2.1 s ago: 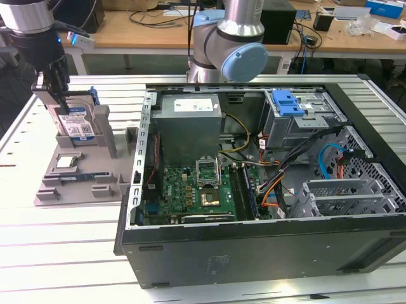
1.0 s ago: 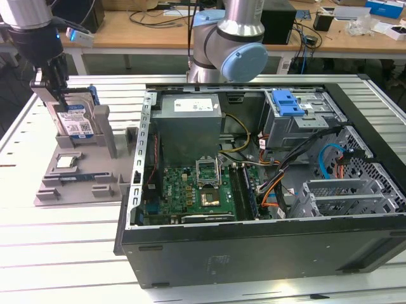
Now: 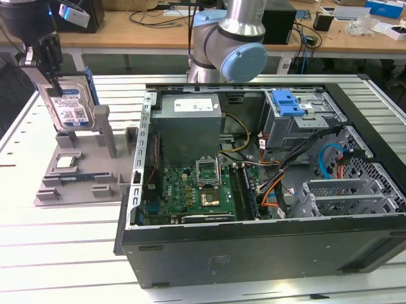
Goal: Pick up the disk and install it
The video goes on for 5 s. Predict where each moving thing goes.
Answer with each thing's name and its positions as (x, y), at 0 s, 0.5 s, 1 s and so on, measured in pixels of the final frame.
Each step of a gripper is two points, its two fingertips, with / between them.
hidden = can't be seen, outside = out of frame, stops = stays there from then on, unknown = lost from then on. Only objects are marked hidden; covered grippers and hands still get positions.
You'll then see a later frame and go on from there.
hard disk in blue caddy: (69, 104) (68, 100) (66, 95) (65, 91) (63, 85) (61, 80) (59, 74) (56, 68) (53, 62) (50, 55) (47, 49)
black two-finger gripper: (55, 96)/(59, 87) (54, 92)/(58, 84) (51, 86)/(55, 78) (49, 81)/(53, 73) (46, 75)/(50, 68) (44, 70)/(48, 62) (41, 64)/(46, 56) (39, 57)/(43, 49) (35, 50)/(40, 42) (32, 42)/(37, 35) (29, 36)/(34, 29)

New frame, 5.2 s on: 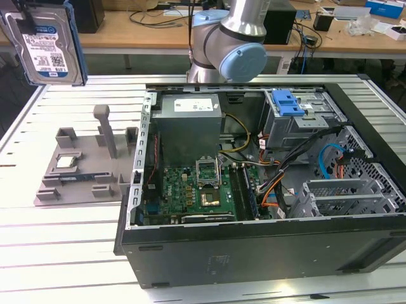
hard disk in blue caddy: (46, 47) (41, 41) (37, 34) (34, 28) (31, 22) (28, 17) (25, 11) (22, 6) (20, 3) (19, 1) (18, 0)
black two-finger gripper: (27, 33)/(32, 27) (24, 25)/(29, 18) (20, 17)/(25, 11) (16, 9)/(22, 4) outside outside outside outside outside outside outside

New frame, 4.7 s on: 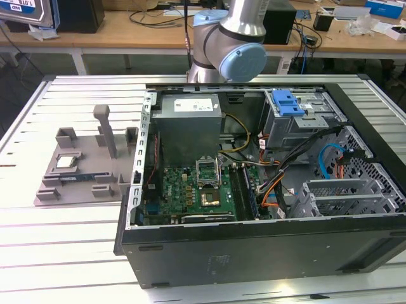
hard disk in blue caddy: (18, 0) (19, 0) (21, 0) (22, 0) (23, 2) (40, 4) (62, 7) (86, 11) (104, 14) (111, 18) (115, 19)

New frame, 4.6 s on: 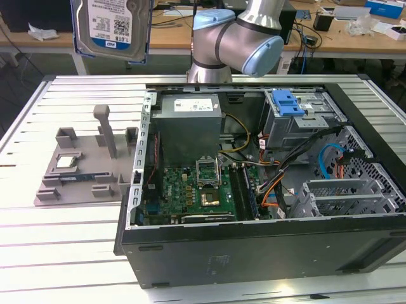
hard disk in blue caddy: (113, 18) (116, 19) (118, 20) (121, 20) (134, 21) (149, 21) (165, 22) (181, 22) (202, 24) (226, 25) (246, 27)

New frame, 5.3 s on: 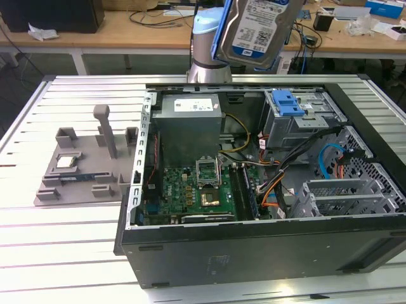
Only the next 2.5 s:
hard disk in blue caddy: (258, 28) (269, 31) (277, 37) (284, 45) (289, 52) (291, 56)
black two-finger gripper: outside (277, 6)/(275, 1) (281, 12)/(279, 6) (288, 22)/(285, 15) (293, 29)/(290, 22) (296, 34)/(292, 26)

